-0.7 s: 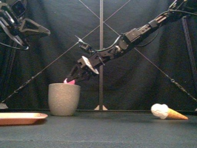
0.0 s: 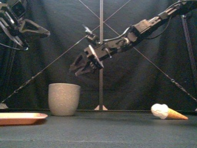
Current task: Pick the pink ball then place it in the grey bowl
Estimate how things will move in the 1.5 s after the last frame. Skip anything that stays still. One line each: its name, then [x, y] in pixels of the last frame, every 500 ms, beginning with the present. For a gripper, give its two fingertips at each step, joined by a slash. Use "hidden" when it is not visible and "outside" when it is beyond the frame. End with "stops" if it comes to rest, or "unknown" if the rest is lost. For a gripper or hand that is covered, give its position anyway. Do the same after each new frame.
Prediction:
right gripper: [70, 70]/[76, 74] [104, 43]/[106, 51] [137, 27]/[132, 38] [144, 27]/[138, 38]

